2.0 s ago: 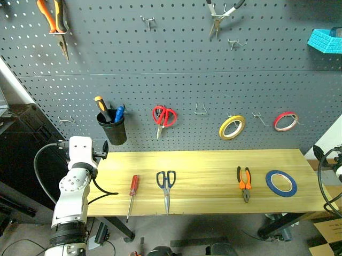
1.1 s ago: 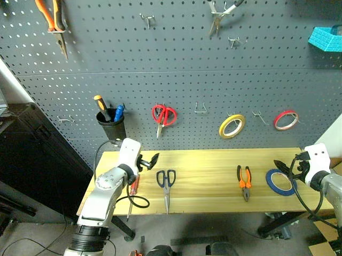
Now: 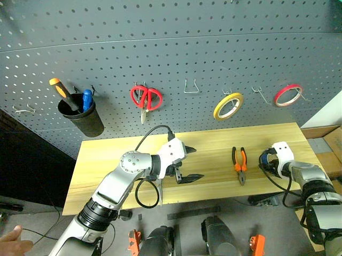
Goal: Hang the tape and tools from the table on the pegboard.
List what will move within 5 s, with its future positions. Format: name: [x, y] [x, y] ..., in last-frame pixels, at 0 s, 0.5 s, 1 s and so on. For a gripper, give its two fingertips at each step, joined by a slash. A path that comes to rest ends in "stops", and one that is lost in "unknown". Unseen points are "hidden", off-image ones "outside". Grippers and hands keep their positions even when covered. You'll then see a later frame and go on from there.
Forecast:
blue tape roll: [276, 161] [281, 158] [282, 127] [268, 113] [254, 99] [251, 97] [245, 97] [241, 97] [242, 97] [240, 97] [238, 97]
orange and black pliers: [240, 165] [243, 166] [237, 162] [236, 162] [236, 161] [235, 161] [233, 160] [231, 159] [229, 158] [205, 114] [176, 65]
blue-handled scissors: [158, 181] [160, 181] [157, 179] [156, 179] [155, 179] [153, 179] [152, 179] [150, 180] stops
red-handled screwdriver: [123, 188] [125, 187] [122, 186] [121, 186] [120, 187] [118, 188] [116, 189] [114, 190] stops
left gripper: [197, 150]/[204, 175] [201, 149]/[208, 176] [203, 124]/[216, 148] [198, 129]/[210, 154] [193, 134]/[203, 161] [184, 145]/[189, 170] [180, 150]/[183, 175] [181, 151]/[184, 176] [171, 148]/[178, 171] [140, 128]/[159, 143] [134, 124]/[155, 136]
right gripper: [259, 166]/[274, 162] [270, 162]/[275, 159] [263, 139]/[270, 135] [248, 133]/[264, 129] [234, 127]/[259, 123] [229, 151]/[247, 147] [227, 161]/[239, 159] [229, 163]/[235, 162] [227, 164]/[232, 163] [198, 123]/[209, 122] [169, 77]/[185, 72]

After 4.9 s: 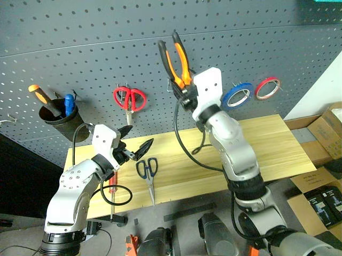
blue tape roll: [238, 97] [240, 98] [237, 97] [242, 97] [246, 98] [250, 99] [252, 100] [253, 100] [257, 101] stops
orange and black pliers: [178, 68] [168, 51] [168, 65] [176, 69] [183, 74] [189, 77] [191, 77] [192, 77] [194, 77] stops
blue-handled scissors: [149, 178] [149, 178] [148, 177] [151, 176] [153, 175] [156, 174] [154, 174] [148, 169] [150, 151] [145, 116] [148, 109]
red-handled screwdriver: [113, 190] [113, 190] [112, 189] [115, 188] [117, 186] [119, 185] stops
left gripper: [133, 126]/[154, 138] [137, 116]/[159, 129] [143, 115]/[164, 129] [144, 137]/[163, 146] [146, 159]/[163, 164] [147, 176]/[162, 178] [150, 176]/[156, 178] [147, 173]/[151, 175] [148, 158]/[152, 160] [146, 127]/[149, 130] [149, 119]/[152, 122]
right gripper: [171, 81]/[186, 76] [159, 61]/[177, 56] [162, 74]/[176, 70] [163, 109]/[176, 98] [165, 143]/[176, 126] [170, 172]/[180, 149] [191, 169]/[201, 149] [199, 165]/[209, 145] [205, 150]/[217, 130] [206, 143]/[220, 122] [203, 141]/[218, 119]

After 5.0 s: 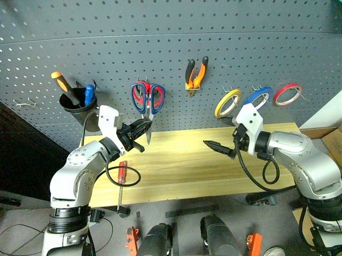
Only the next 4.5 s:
blue tape roll: [259, 101] [259, 101] [259, 101] [259, 101] [261, 101] [263, 101] [262, 101] [262, 102] [261, 103] [254, 108]
orange and black pliers: [196, 77] [196, 77] [196, 77] [197, 77] [198, 77] [200, 77] [199, 77] [200, 77] [200, 79] [196, 85]
red-handled screwdriver: [121, 183] [122, 183] [122, 182] [122, 182] [119, 159] [116, 135] [79, 76] [64, 65] [76, 92] [77, 104]
left gripper: [149, 119]/[152, 122] [136, 141]/[144, 143] [124, 163]/[136, 164] [115, 178]/[129, 180] [115, 154]/[126, 155] [114, 130]/[123, 131] [72, 70]/[86, 70] [55, 59]/[70, 59] [49, 39]/[88, 39] [125, 121]/[150, 127]
right gripper: [203, 141]/[218, 119] [193, 153]/[207, 131] [183, 165]/[196, 144] [175, 174]/[187, 153] [178, 163]/[188, 137] [181, 152]/[189, 122] [185, 141]/[193, 111] [187, 135]/[195, 105] [190, 137]/[198, 106] [203, 145]/[214, 119]

